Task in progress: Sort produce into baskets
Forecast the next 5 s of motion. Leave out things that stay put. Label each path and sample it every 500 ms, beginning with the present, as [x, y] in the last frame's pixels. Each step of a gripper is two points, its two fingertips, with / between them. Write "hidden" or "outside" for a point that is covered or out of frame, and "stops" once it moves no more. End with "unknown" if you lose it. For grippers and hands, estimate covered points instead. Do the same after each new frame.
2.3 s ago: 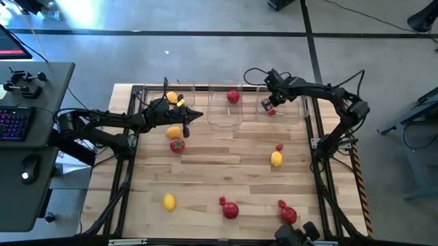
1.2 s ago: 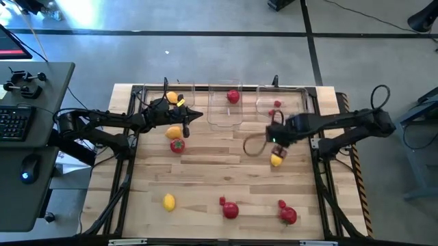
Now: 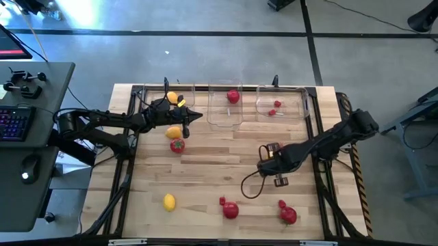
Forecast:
yellow lemon: hidden hidden hidden [274, 154] [273, 152] hidden [228, 133] [227, 134] [226, 138] [224, 140] [222, 139]
robot's left gripper: [203, 115]/[203, 115] [203, 115]/[203, 115] [203, 115]/[203, 115] [203, 115]/[203, 115] [203, 115]/[203, 115] [203, 115]/[203, 115] [206, 127]/[206, 128] [213, 130]/[212, 139] [223, 135]/[221, 148] stops
robot's right gripper: [271, 167]/[271, 167] [270, 164]/[268, 154] [277, 164]/[268, 154] [274, 162]/[266, 153] [272, 159]/[267, 154] [256, 157]/[254, 151] [227, 138]/[229, 131] [227, 137]/[228, 131] [226, 140]/[227, 134] [224, 142]/[225, 135] [226, 138]/[228, 127]

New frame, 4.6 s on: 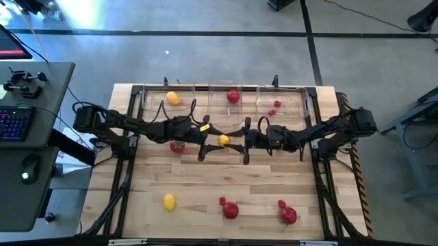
yellow lemon: [224, 140] [222, 139] [196, 109] hidden hidden [160, 105] hidden [159, 105] stops
robot's left gripper: [225, 136]/[224, 147] [223, 135]/[222, 143] [194, 105]/[197, 112] [165, 95]/[172, 98] [158, 103]/[164, 106] [156, 102]/[165, 107] [161, 96]/[169, 103] [188, 116]/[189, 128] [188, 144]/[186, 155] [180, 140]/[179, 150] [179, 143]/[179, 149]
robot's right gripper: [224, 142]/[225, 135] [227, 137]/[230, 125] [233, 133]/[235, 124] [234, 128]/[234, 128] [234, 128]/[234, 128] [234, 129]/[234, 128] [234, 129]/[234, 129] [235, 133]/[235, 133] [236, 140]/[236, 140] stops

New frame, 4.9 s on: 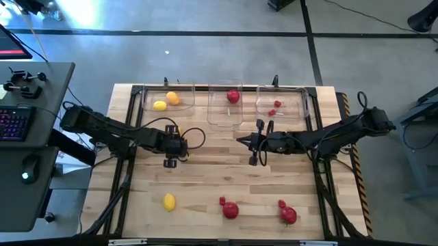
red tomato with green stem: hidden hidden hidden hidden hidden [171, 141] [170, 141] [175, 137] [204, 117] [219, 104] [218, 105]
robot's left gripper: [179, 142]/[179, 150] [179, 146]/[179, 146] [187, 145]/[187, 145] [173, 137]/[174, 145] [170, 132]/[175, 143] [170, 134]/[174, 145] [169, 134]/[172, 146] [172, 135]/[175, 144] [203, 107]/[206, 116] [218, 99]/[221, 107] [219, 99]/[222, 108]

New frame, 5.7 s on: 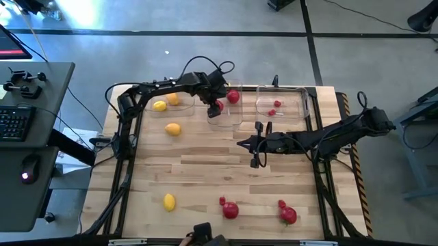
robot's left gripper: [214, 100]/[217, 110] [218, 99]/[220, 109] [224, 101]/[225, 113] [209, 122]/[210, 135] [205, 133]/[204, 146] [200, 137]/[200, 149] stops
robot's right gripper: [237, 144]/[237, 144] [242, 143]/[242, 143] [247, 145]/[247, 145] [261, 153]/[263, 148] [276, 154]/[279, 144] [279, 154]/[281, 146] [267, 147]/[267, 146] [264, 103]/[266, 102] [271, 101]/[272, 100] [271, 105]/[275, 102] [271, 106]/[278, 100]

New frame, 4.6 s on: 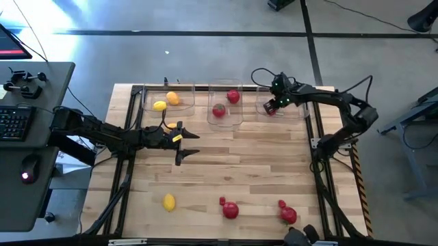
red tomato: [231, 210] [231, 210] [231, 210] [231, 210] [231, 210] hidden hidden hidden [224, 137] [226, 102] [229, 101]
robot's right gripper: [271, 106]/[275, 103] [270, 109]/[277, 102] [268, 148]/[272, 138] [248, 188]/[249, 176] [237, 210]/[238, 195] [230, 217]/[232, 200] [230, 217]/[231, 200] [231, 207]/[230, 193] [225, 135]/[227, 123] [226, 99]/[231, 90] [226, 104]/[230, 95]

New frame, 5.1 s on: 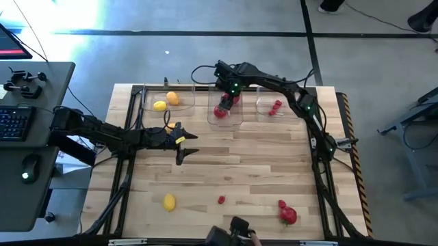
orange-yellow lemon: [173, 129] [173, 129] [173, 129] hidden hidden hidden hidden [173, 129] [173, 130] [176, 112] [179, 94]
robot's left gripper: [198, 138]/[199, 150] [197, 137]/[199, 148] [197, 136]/[199, 147] [197, 137]/[198, 146] [197, 139]/[198, 143] [185, 135]/[185, 136] [177, 131]/[178, 138] [173, 124]/[173, 136] [173, 126]/[173, 137] [175, 114]/[177, 123] [178, 87]/[183, 93]
robot's right gripper: [225, 105]/[231, 95] [223, 105]/[229, 94] [229, 102]/[232, 94] [219, 99]/[219, 99] [213, 108]/[213, 108] [239, 128]/[239, 128] [247, 135]/[247, 135] stops

